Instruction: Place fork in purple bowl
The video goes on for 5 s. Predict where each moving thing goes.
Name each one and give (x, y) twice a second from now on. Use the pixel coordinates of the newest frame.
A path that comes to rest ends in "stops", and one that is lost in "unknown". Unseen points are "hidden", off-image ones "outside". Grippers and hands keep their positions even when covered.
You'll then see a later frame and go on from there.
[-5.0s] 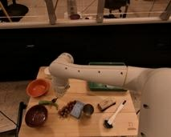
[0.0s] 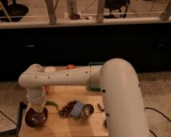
metal fork with dark handle: (42, 110) (42, 110) (43, 111) (43, 111) (43, 112) (43, 112) (44, 112) stops

